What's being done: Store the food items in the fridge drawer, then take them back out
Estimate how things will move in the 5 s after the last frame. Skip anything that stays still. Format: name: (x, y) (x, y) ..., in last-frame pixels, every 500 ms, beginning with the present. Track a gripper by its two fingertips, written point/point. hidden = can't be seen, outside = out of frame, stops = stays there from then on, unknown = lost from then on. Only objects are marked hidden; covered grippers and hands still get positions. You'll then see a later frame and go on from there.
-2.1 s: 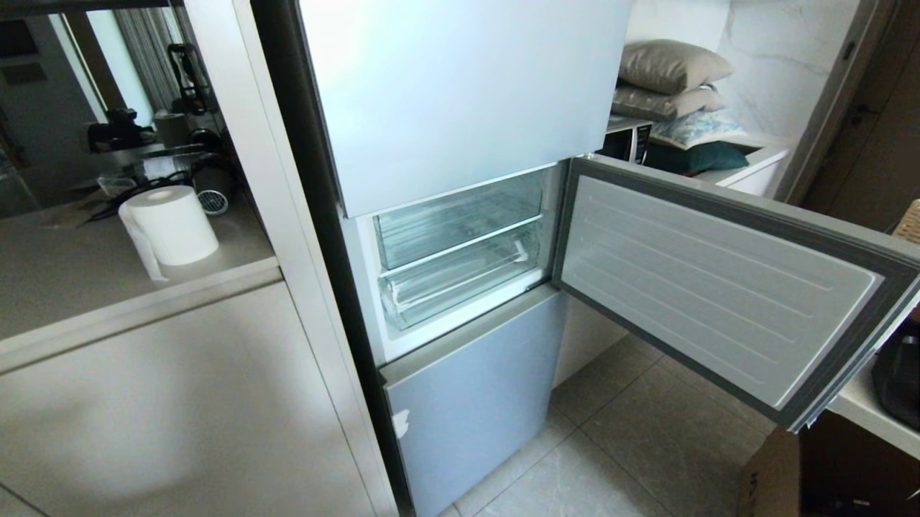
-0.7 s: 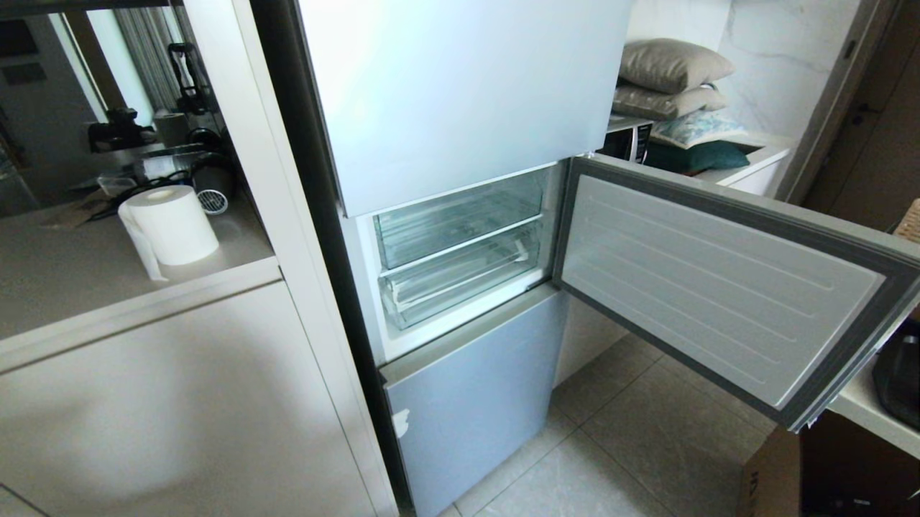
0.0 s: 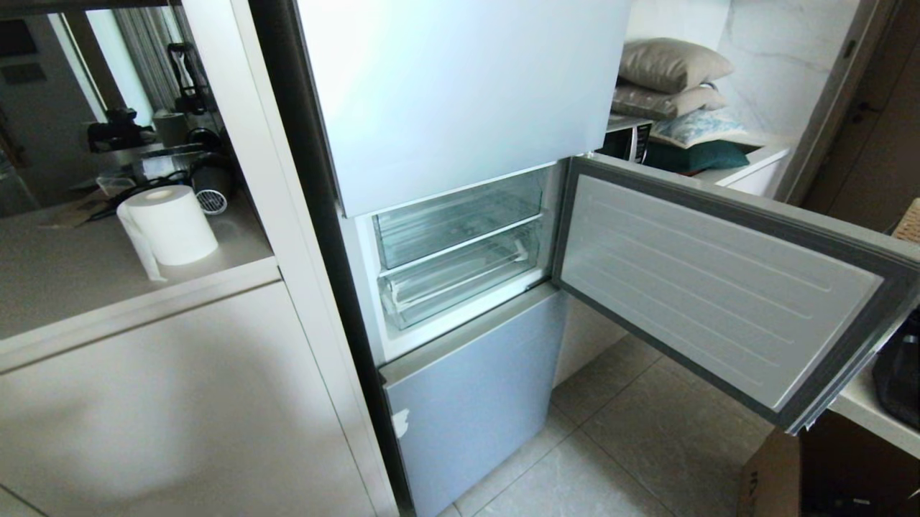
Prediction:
silver fridge door with taped edge: (723, 284) (713, 297) (683, 310) (633, 312) (565, 302) (504, 289) (479, 270) (473, 264) stops
robot's right gripper: (911, 308)/(911, 310) (904, 316)/(904, 317) (899, 293)/(899, 295) (732, 311)/(733, 312) (623, 297)/(624, 298) (525, 257)/(526, 258) (488, 250)/(488, 250) (481, 257)/(482, 257) (528, 300)/(529, 300) (717, 320)/(718, 320) (901, 419)/(903, 419)

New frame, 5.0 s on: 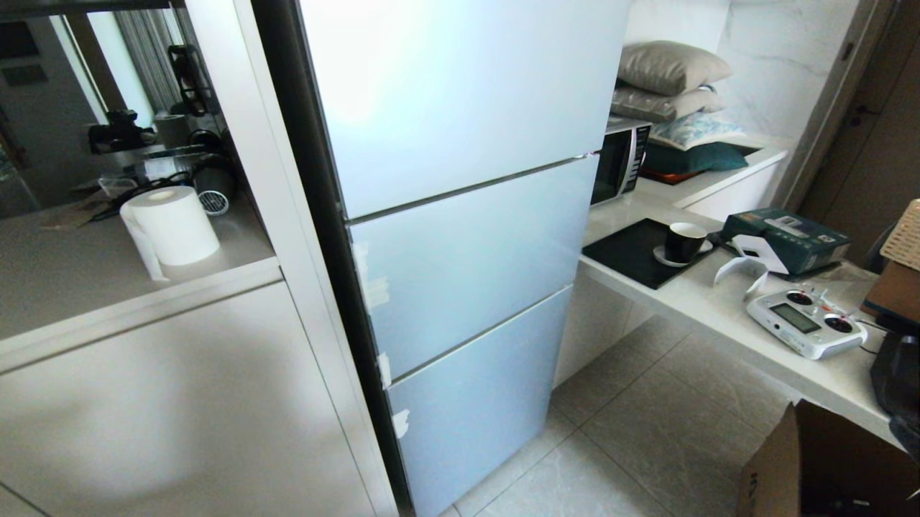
robot's left gripper: outside outside outside outside outside outside outside outside outside outside (205, 364)/(207, 364)
robot's right gripper: (901, 419)/(903, 419) outside outside stops

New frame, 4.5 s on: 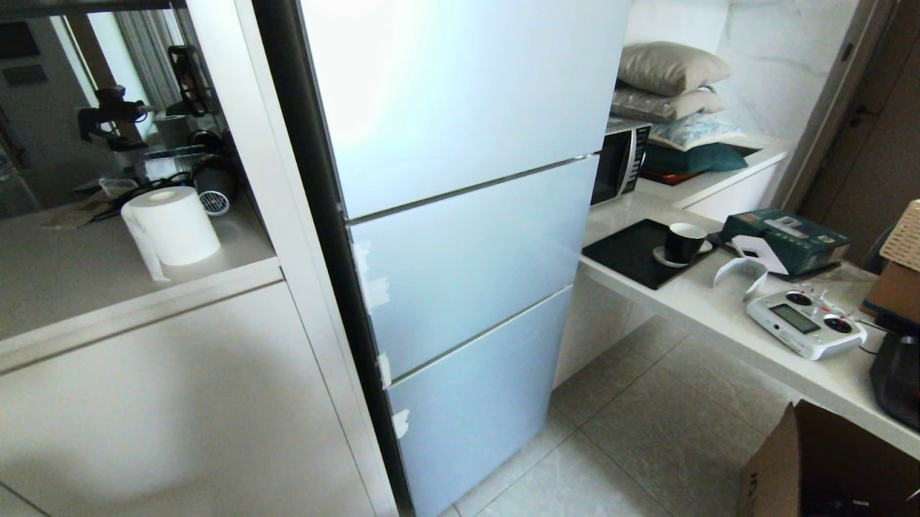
silver fridge door with taped edge: (473, 264) (473, 264) (473, 264) (473, 264) (473, 264) (473, 264) (473, 264) (475, 266) (479, 270) (483, 274) (495, 284)
robot's left gripper: outside (216, 356)/(218, 356) (269, 284)/(271, 283) (287, 267)/(289, 266) (312, 244)/(314, 244) (335, 244)/(337, 243) (352, 246)/(353, 245) (366, 255)/(368, 255) (377, 270)/(378, 269) (385, 285)/(386, 285) (410, 299)/(412, 299)

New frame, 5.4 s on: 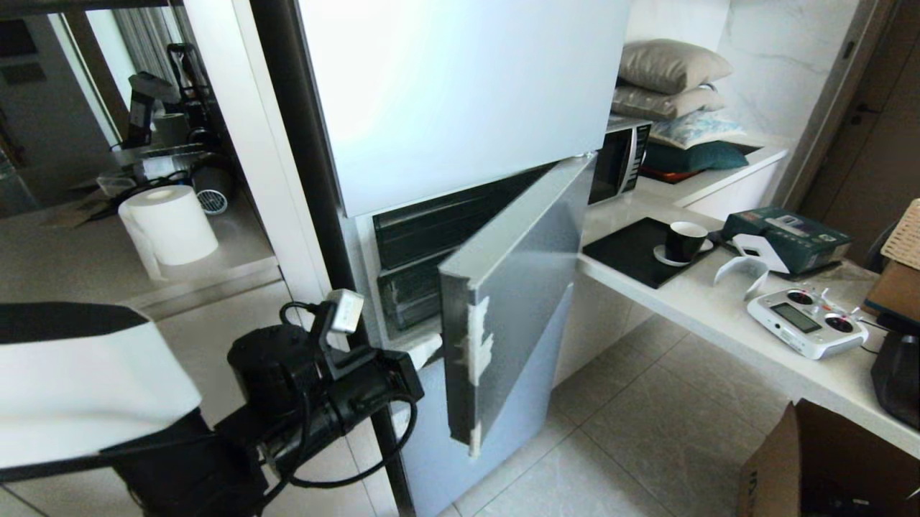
silver fridge door with taped edge: (515, 296) (616, 301) (706, 304) (716, 292) (724, 282) (723, 285) (745, 295) (831, 322) (907, 355) (919, 366) (919, 349)
clear plastic fridge drawer: (460, 276) (460, 276) (460, 276) (460, 276) (460, 276) (460, 276) (486, 277) (582, 279) (672, 292) (708, 297) (713, 285)
robot's left gripper: (438, 339)/(439, 339) (405, 296)/(407, 296) (283, 188)/(286, 187) (107, 284)/(110, 284) outside/(5, 450) outside outside stops

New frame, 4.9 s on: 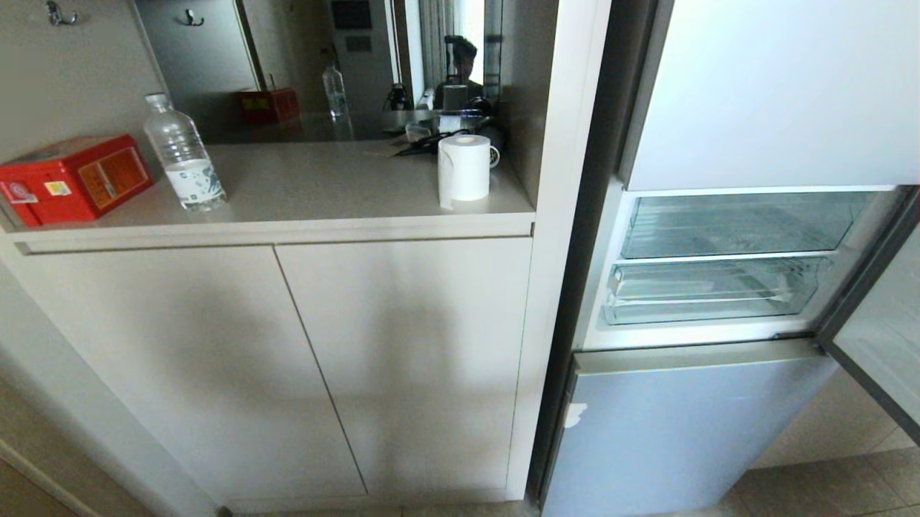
silver fridge door with taped edge: (919, 352) (919, 330) (919, 309) (919, 291) stops
clear plastic fridge drawer: (712, 287) (720, 272) (728, 257) (734, 244) stops
robot's right gripper: outside outside outside outside outside (789, 380)/(815, 380) (671, 279)/(714, 279) (641, 257)/(689, 257) (624, 245)/(674, 244) (618, 236)/(668, 236) (618, 236)/(642, 236)

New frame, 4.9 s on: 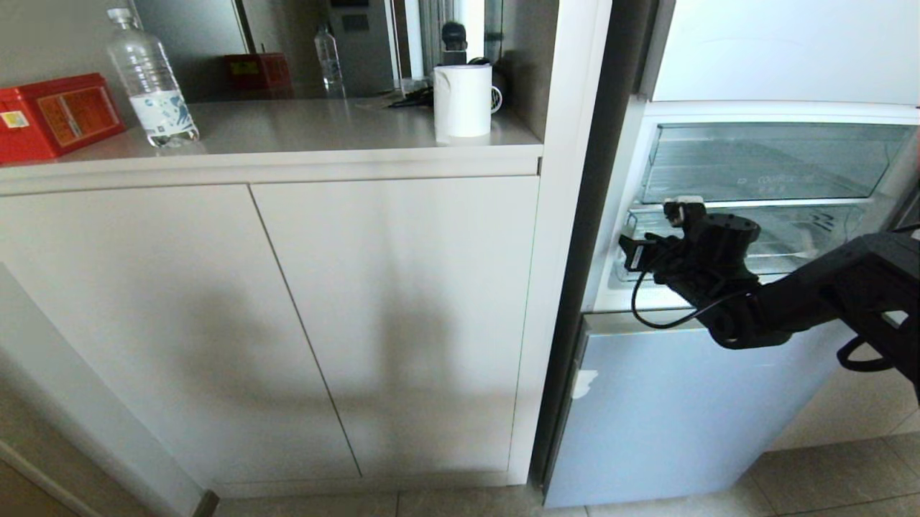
clear plastic fridge drawer: (735, 243) (738, 245) (744, 249) (759, 261) (772, 271) (772, 271) (772, 271) (772, 271) (783, 283) (794, 295) (802, 302)
robot's right gripper: (618, 236)/(645, 236) (623, 233)/(625, 233) (631, 244)/(633, 244) (652, 270)/(655, 270) (668, 280)/(692, 279) (710, 277)/(768, 277) (723, 233)/(790, 237) (695, 240)/(758, 243) (704, 264)/(771, 268) (738, 279)/(813, 284) (751, 290)/(830, 295)

